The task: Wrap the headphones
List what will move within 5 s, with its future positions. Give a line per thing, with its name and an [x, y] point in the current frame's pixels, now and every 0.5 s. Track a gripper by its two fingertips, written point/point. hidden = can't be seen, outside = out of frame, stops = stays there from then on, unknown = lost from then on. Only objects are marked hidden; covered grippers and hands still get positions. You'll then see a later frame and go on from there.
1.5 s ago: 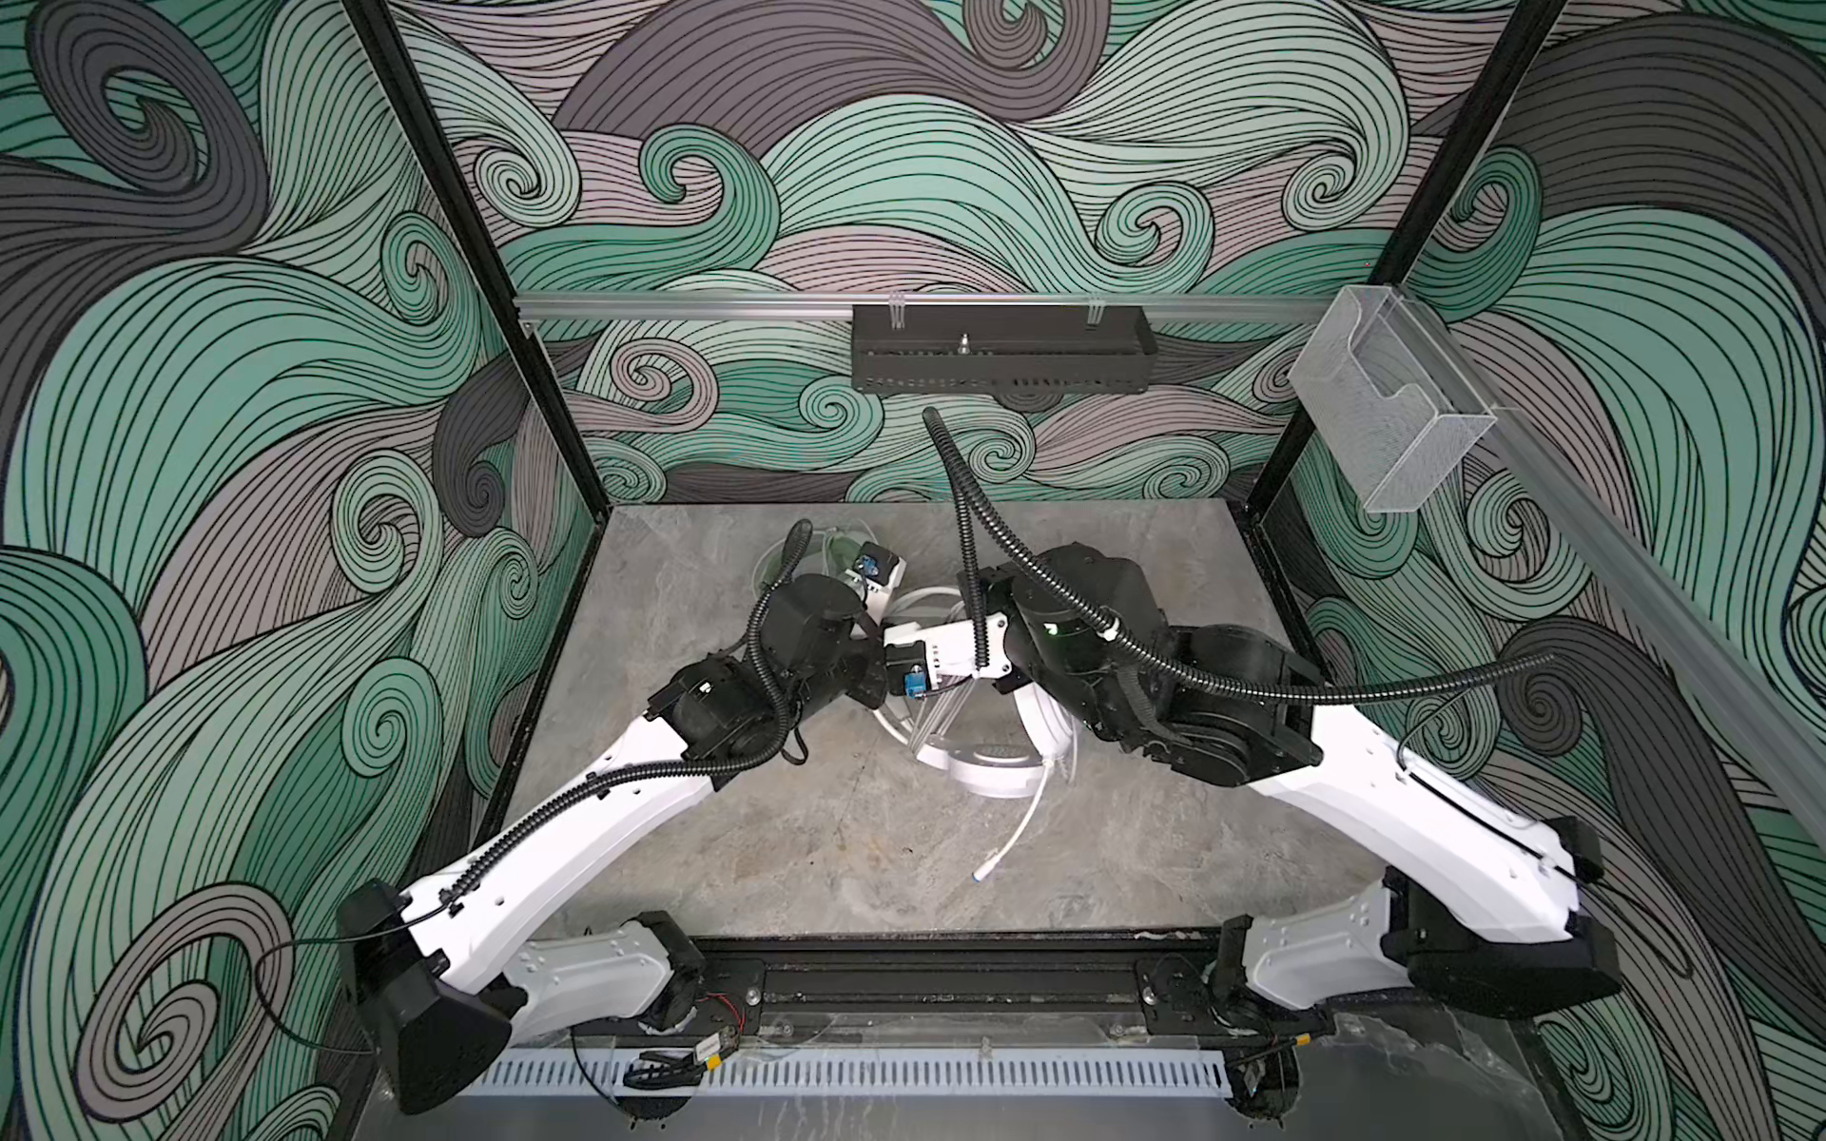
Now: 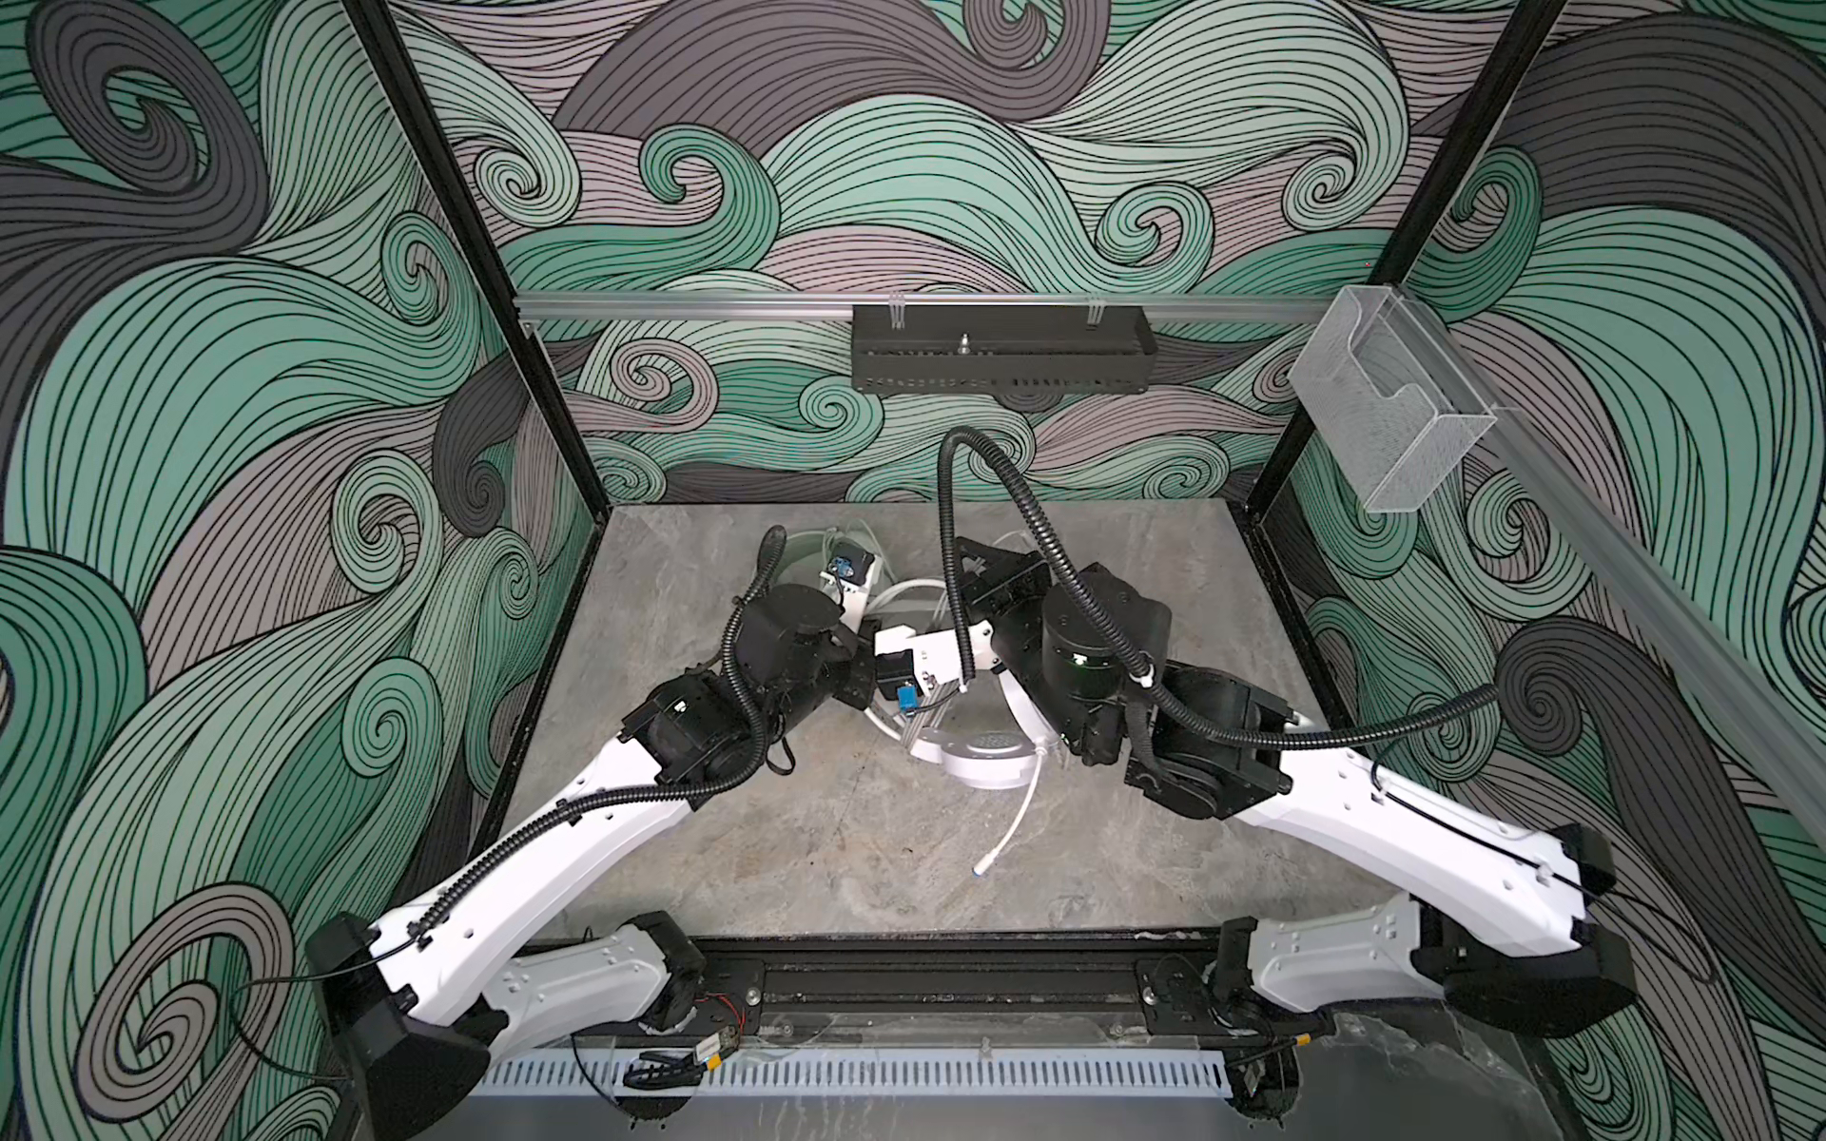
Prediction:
white headphones with cable: [959, 687] [957, 686] [957, 694] [956, 702] [957, 705] [959, 707] [971, 682] [986, 675] [991, 692] [987, 719] [986, 726]
robot's left gripper: [874, 627]/[877, 628] [871, 629]/[874, 630] [871, 628]/[874, 629] [866, 643]/[869, 644] [861, 659]/[864, 660] [869, 662]/[872, 663] [889, 658]/[892, 658] [908, 666]/[911, 665] [922, 688]/[924, 687] [899, 738]/[901, 736] [893, 738]/[895, 737]
robot's right gripper: [960, 539]/[960, 538] [949, 539]/[948, 537] [955, 528]/[955, 527] [1038, 510]/[1041, 503] [1044, 584]/[1046, 581] [1026, 623]/[1027, 622] [1014, 642]/[1015, 641] [1024, 648]/[1025, 648] [1034, 663]/[1035, 664] [1000, 702]/[1000, 703] [1004, 731]/[1009, 739]

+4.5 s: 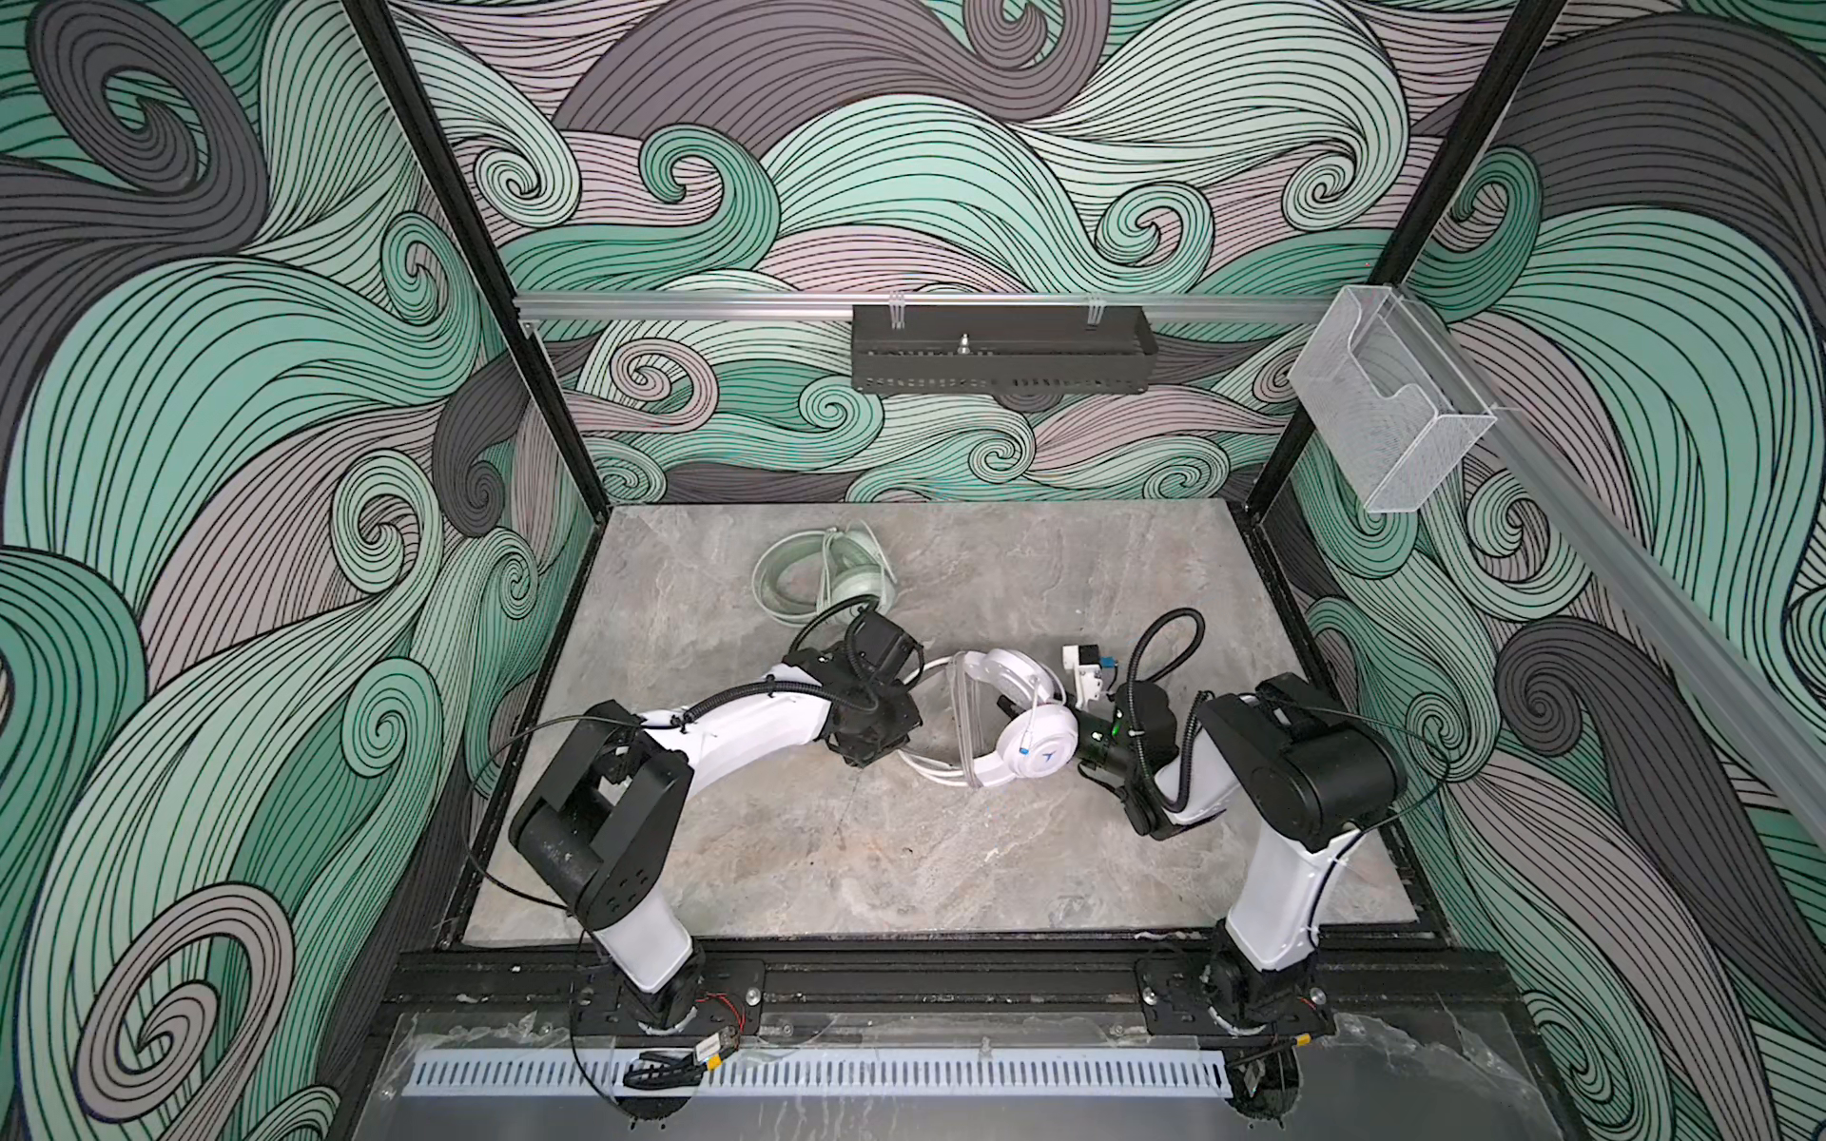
white headphones with cable: [987, 719] [986, 726] [955, 716] [910, 702] stops
robot's left gripper: [899, 738]/[901, 736] [893, 738]/[895, 737] [887, 753]/[889, 751] [839, 748]/[841, 746] [829, 756]/[848, 745] [813, 755]/[862, 734] [759, 729]/[833, 710] [647, 704]/[726, 693] [624, 715]/[697, 696] [628, 681]/[698, 660] [648, 676]/[715, 661]
robot's right gripper: [1000, 702]/[1000, 703] [1004, 731]/[1009, 739] [1012, 731]/[1020, 742] [1044, 735]/[1065, 750] [1061, 642]/[1097, 643] [1063, 596]/[1122, 580] [1106, 601]/[1186, 591] [1164, 674]/[1239, 686] [1138, 663]/[1207, 670] stops

